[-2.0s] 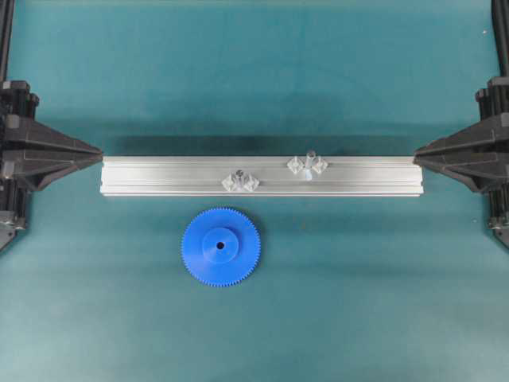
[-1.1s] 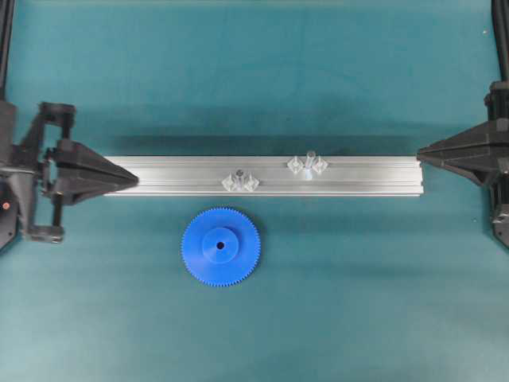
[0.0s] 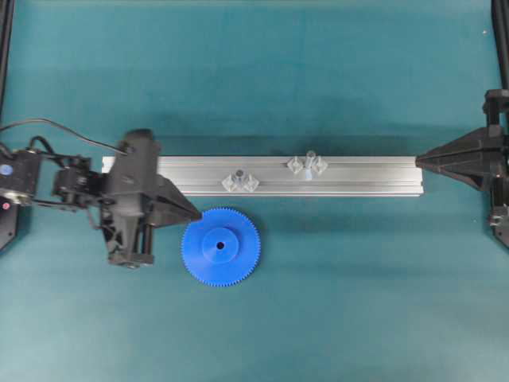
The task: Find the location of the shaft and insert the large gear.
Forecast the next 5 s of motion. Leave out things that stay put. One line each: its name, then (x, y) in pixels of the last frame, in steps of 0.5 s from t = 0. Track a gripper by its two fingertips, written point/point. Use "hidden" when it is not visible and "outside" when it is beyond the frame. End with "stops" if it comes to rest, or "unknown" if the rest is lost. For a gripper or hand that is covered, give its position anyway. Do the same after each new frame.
robot's left gripper: (198, 216)/(198, 219) (218, 225)/(218, 228) (224, 236)/(224, 239) (226, 240)/(226, 243) (231, 241)/(230, 244) (232, 241)/(231, 244) (237, 219)/(227, 269) (236, 220)/(227, 270) (238, 221)/(229, 271) (238, 222)/(230, 273) (234, 226)/(227, 277)

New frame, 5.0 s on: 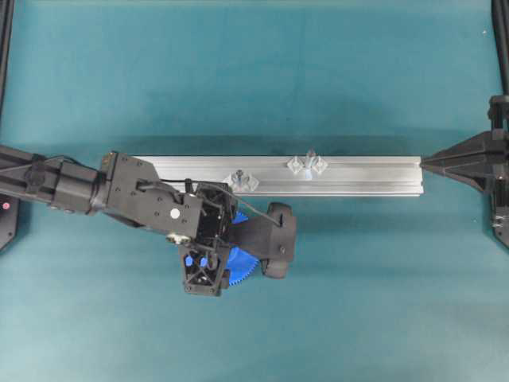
large blue gear: (220, 247) (220, 247) (220, 247) (220, 247) (220, 247) (224, 247) (232, 233) (243, 215) (253, 198) (269, 188) (285, 180)
robot's left gripper: (234, 226)/(227, 277) (235, 227)/(227, 278) (235, 227)/(228, 276) (233, 231)/(228, 269) (234, 231)/(229, 269) (236, 230)/(231, 269) (240, 219)/(232, 261) (247, 191)/(239, 235) (258, 165)/(251, 211) (277, 157)/(268, 202) (291, 152)/(280, 196)

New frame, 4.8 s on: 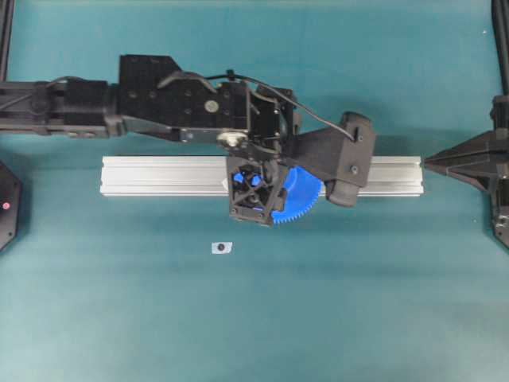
large blue gear: (281, 181) (295, 177) (303, 170) (311, 165) (315, 162) (313, 156) (312, 151) stops
robot's left gripper: (287, 151)/(277, 196) (303, 147)/(292, 191) (315, 146)/(302, 188) (321, 143)/(308, 183) (328, 138)/(316, 177) (325, 135)/(314, 174) (322, 125)/(312, 164) (322, 123)/(313, 161) (322, 122)/(313, 161) (323, 122)/(313, 161) (326, 115)/(315, 163)

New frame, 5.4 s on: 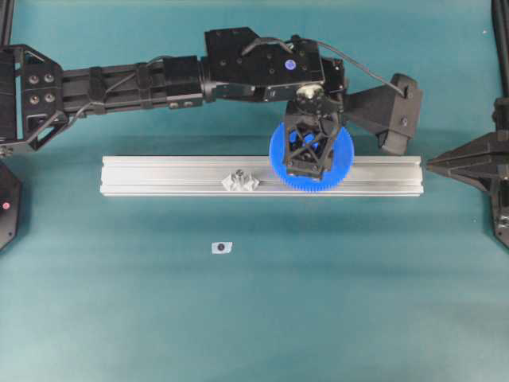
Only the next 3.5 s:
large blue gear: (312, 150) (309, 159) stops
robot's left gripper: (329, 113)/(318, 160) (330, 111)/(319, 159) (330, 113)/(320, 161) (329, 116)/(320, 166) (331, 108)/(324, 160) (334, 108)/(329, 160) (327, 110)/(323, 162) (326, 111)/(322, 163)

